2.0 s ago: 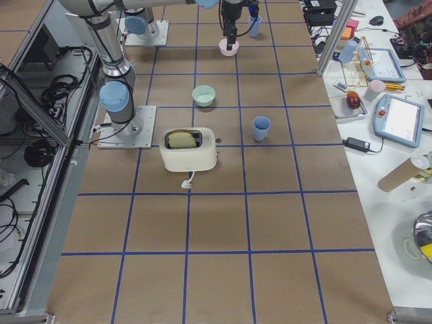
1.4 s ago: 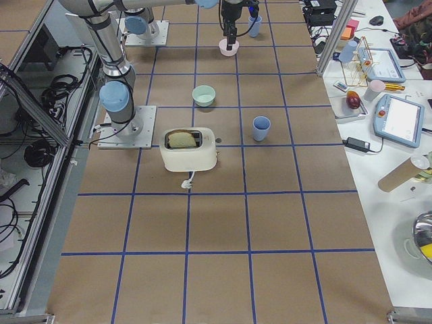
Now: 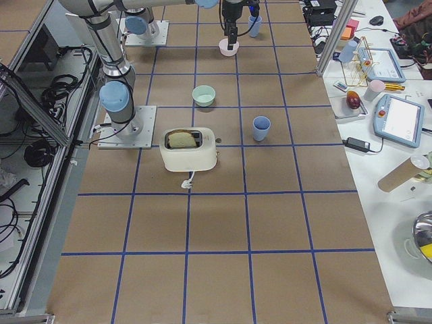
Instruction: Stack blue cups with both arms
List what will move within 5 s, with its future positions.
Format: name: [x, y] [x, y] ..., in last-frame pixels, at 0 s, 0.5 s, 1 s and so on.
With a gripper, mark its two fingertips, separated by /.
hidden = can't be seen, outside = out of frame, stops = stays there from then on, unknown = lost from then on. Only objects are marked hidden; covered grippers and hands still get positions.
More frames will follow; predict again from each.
blue cup: [254, 26] [254, 26] [254, 26] [254, 26] [256, 26] [258, 26] [259, 38] [259, 51] [261, 62] [265, 65] [266, 65]
robot's left gripper: outside outside/[246, 6] [256, 9]/[258, 18] [257, 17]/[258, 26] [258, 22]/[259, 25] [261, 23]/[261, 24] [266, 31]/[266, 32] [261, 48]/[261, 49] [266, 58]/[266, 59] [270, 61]/[270, 61] [270, 49]/[274, 55]
robot's right gripper: [227, 37]/[230, 50] [232, 46]/[234, 60] [250, 66]/[252, 81] [266, 94]/[271, 110] [273, 118]/[278, 134] [269, 122]/[273, 138] [264, 126]/[269, 142] [262, 128]/[267, 144] [259, 131]/[263, 144] [255, 138]/[255, 140] [254, 136]/[255, 138]

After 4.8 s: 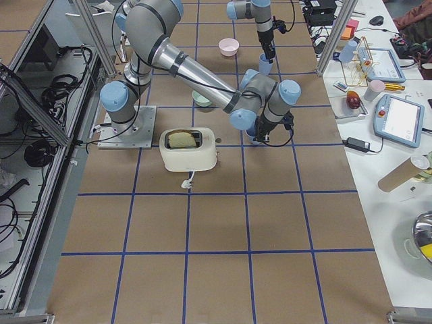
blue cup: [256, 132] [255, 111] [256, 89] [262, 65] [266, 50] [267, 54] stops
robot's left gripper: [270, 57]/[272, 60] [261, 29]/[267, 38] outside/[239, 6] outside/[227, 2] outside outside stops
robot's right gripper: [254, 139]/[255, 140] [251, 125]/[251, 126] [255, 88]/[254, 89] [256, 58]/[255, 59] [260, 46]/[259, 47] [265, 47]/[264, 47] [264, 48]/[263, 49] [262, 49]/[261, 50] [263, 49]/[260, 51] [270, 42]/[258, 52] [266, 40]/[261, 53]

